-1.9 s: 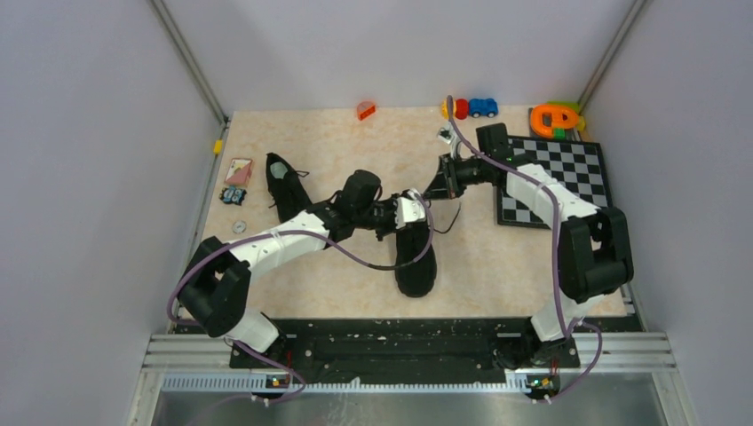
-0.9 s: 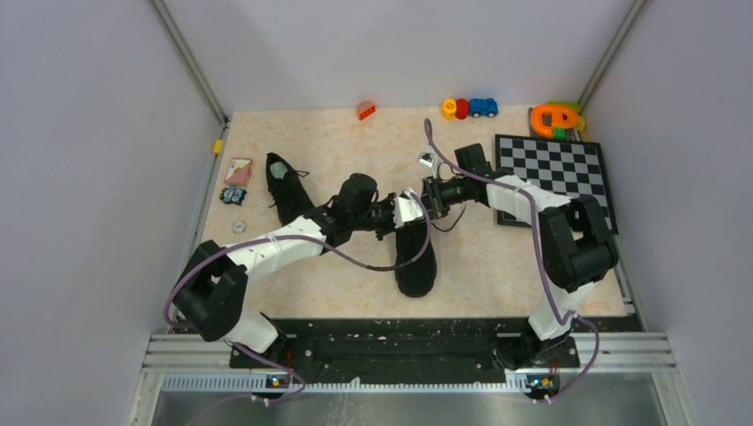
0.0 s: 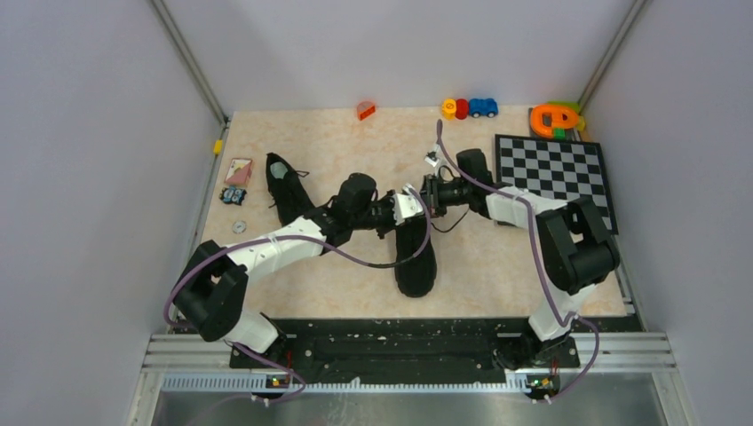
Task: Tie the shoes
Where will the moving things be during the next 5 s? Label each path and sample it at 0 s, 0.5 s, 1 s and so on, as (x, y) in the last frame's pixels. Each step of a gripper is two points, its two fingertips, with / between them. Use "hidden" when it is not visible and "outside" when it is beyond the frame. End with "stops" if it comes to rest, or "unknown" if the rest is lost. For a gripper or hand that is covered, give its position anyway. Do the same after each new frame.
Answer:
black shoelace: (447, 227) (448, 236) (446, 244) stops
robot's left gripper: (410, 218)/(410, 218) (409, 218)/(409, 218) (409, 219)/(409, 219) (406, 211)/(410, 221) (394, 221)/(400, 232) (405, 229)/(411, 243) (407, 227)/(409, 231) (404, 228)/(406, 232) (401, 223)/(405, 231) (406, 224)/(410, 233) (407, 228)/(410, 238)
robot's right gripper: (403, 218)/(403, 218) (408, 224)/(408, 224) (409, 235)/(409, 235) (401, 233)/(401, 233) stops

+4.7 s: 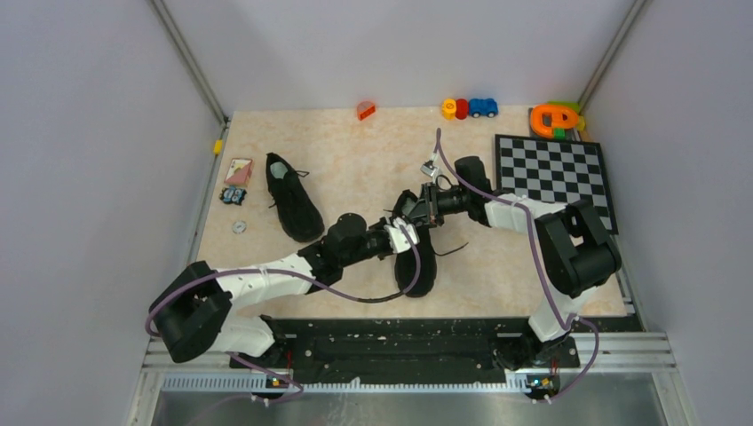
black shoelace: (442, 248) (442, 248) (442, 248) (443, 249) (445, 249) (447, 249) (447, 247) (444, 245) (443, 243) (441, 236) (440, 232)
black shoelace: (393, 213) (393, 213) (393, 213) (393, 213) (393, 213) hidden hidden hidden hidden hidden (386, 234)
robot's left gripper: (408, 225)/(411, 235) (406, 228)/(409, 238) (409, 225)/(412, 233) (412, 226)/(412, 226) (406, 237)/(406, 237) (406, 236)/(406, 236) (398, 239)/(398, 239) (397, 239)/(397, 239) (395, 237)/(395, 237) (398, 252)/(398, 252) (394, 246)/(394, 246)
robot's right gripper: (400, 228)/(400, 228) (400, 228)/(400, 228) (400, 228)/(400, 228) (400, 227)/(400, 227) (404, 222)/(406, 223) (420, 215)/(424, 216) (434, 243)/(440, 239) (425, 241)/(431, 233) (425, 240)/(425, 240) (430, 220)/(430, 220) (434, 214)/(434, 214)

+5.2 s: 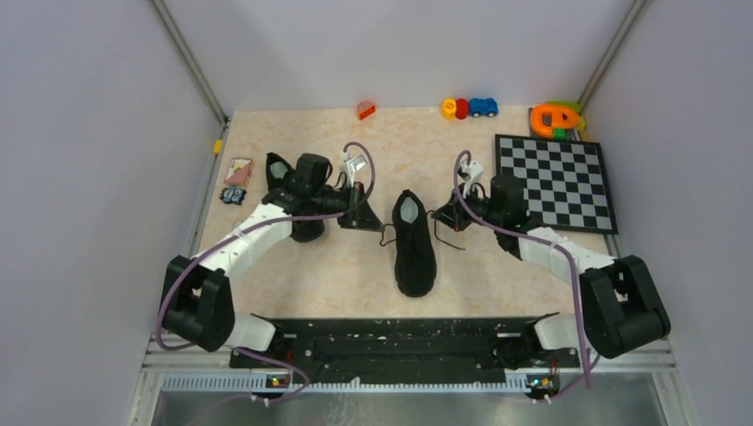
black shoelace: (440, 232) (460, 220) (465, 217) (467, 214) (458, 206) (458, 206) (465, 213) (473, 240) (473, 241) (462, 247) (454, 245)
black shoelace: (386, 234) (377, 246) (378, 245) (383, 247) (397, 262) (407, 257) (393, 254) (368, 251) (372, 253) stops
robot's left gripper: (384, 228)/(384, 228) (366, 247)/(366, 247) (362, 238)/(362, 238) (381, 242)/(381, 242) (405, 258)/(405, 258) (429, 259)/(429, 259) (394, 251)/(394, 251) (348, 241)/(348, 241) (356, 241)/(358, 242) (368, 236)/(383, 259) (382, 234)/(389, 255)
robot's right gripper: (433, 213)/(433, 213) (463, 206)/(463, 206) (489, 208)/(489, 208) (476, 200)/(476, 200) (469, 191)/(469, 191) (468, 190)/(468, 190) (475, 196)/(475, 196) (485, 233)/(485, 233) (480, 229)/(484, 229) (446, 233)/(467, 219) (428, 242)/(437, 229)

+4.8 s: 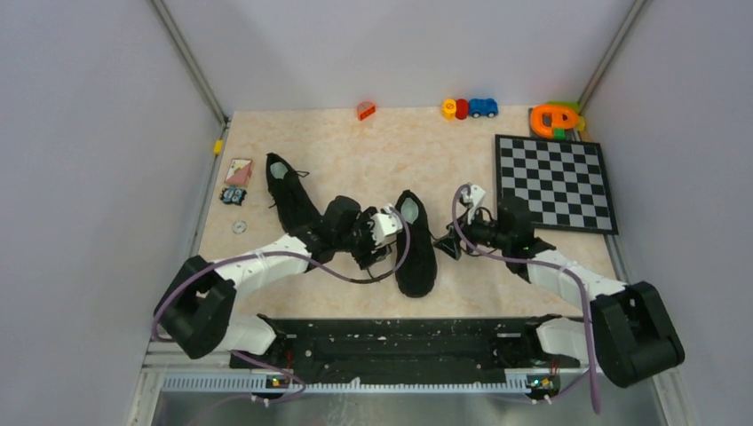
black shoelace: (375, 255) (373, 255) (376, 253) (375, 244) (368, 239) (363, 242) (372, 244) (372, 244) (372, 242) (376, 232) (381, 228)
robot's left gripper: (376, 234)/(384, 257) (390, 244)/(391, 247) (394, 241)/(394, 241) (375, 223)/(375, 223) (365, 227)/(365, 227) (359, 234)/(359, 234) (357, 228)/(365, 234) (365, 225)/(370, 231) (370, 233)/(370, 233) (374, 210)/(374, 210) (384, 209)/(384, 209)
robot's right gripper: (433, 242)/(445, 228) (423, 231)/(429, 222) (419, 233)/(423, 225) (426, 220)/(426, 220) (441, 225)/(441, 225) (455, 231)/(456, 231) (456, 215)/(472, 208) (452, 218)/(464, 213) (449, 220)/(458, 217) (428, 224)/(437, 218) (397, 224)/(405, 213)

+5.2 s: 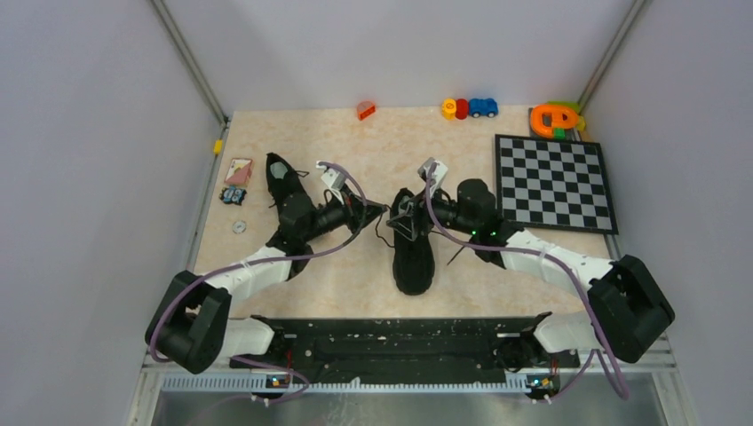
robot's left gripper: (386, 206)/(386, 206) (387, 206)/(387, 206) (387, 205)/(387, 205) (389, 206)/(389, 206) (391, 208)/(391, 208) (391, 208)/(391, 208) (388, 211)/(388, 211) (384, 213)/(387, 216) (374, 213)/(390, 226) (371, 211)/(396, 225) (373, 206)/(401, 221)
robot's right gripper: (388, 221)/(399, 207) (382, 217)/(395, 206) (380, 218)/(392, 207) (388, 217)/(404, 205) (382, 220)/(395, 210) (389, 217)/(396, 212) (388, 214)/(394, 209) (387, 207)/(388, 206) stops

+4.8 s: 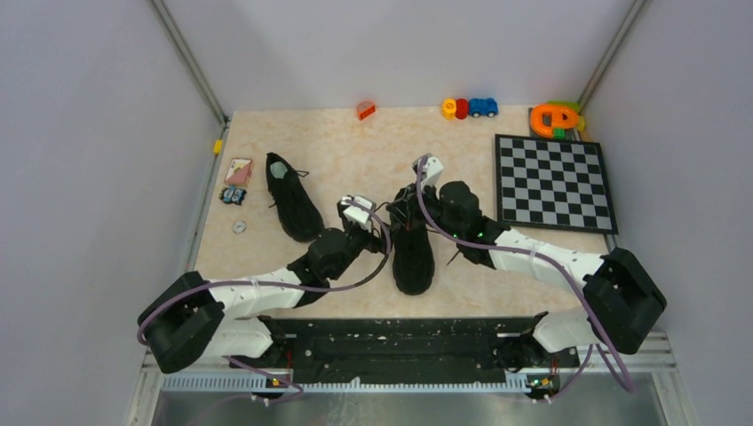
black shoelace: (381, 221) (386, 224) (391, 226) (393, 226) (393, 228) (393, 228) (393, 228) hidden hidden (389, 237) (387, 238)
robot's left gripper: (372, 209)/(399, 223) (383, 204)/(402, 215) (400, 211)/(400, 211) (407, 214)/(407, 214) (393, 209)/(410, 222) (391, 201)/(409, 215) (394, 199)/(409, 209) (406, 202)/(406, 202) (406, 206)/(406, 206) (408, 222)/(408, 222) (404, 222)/(404, 222)
robot's right gripper: (388, 206)/(388, 206) (389, 205)/(389, 205) (392, 205)/(392, 205) (399, 204)/(399, 204) (403, 200)/(403, 200) (403, 201)/(403, 201) (402, 202)/(402, 202) (404, 200)/(404, 200) (417, 202)/(430, 200) (451, 233)/(465, 246) (452, 236)/(456, 253)

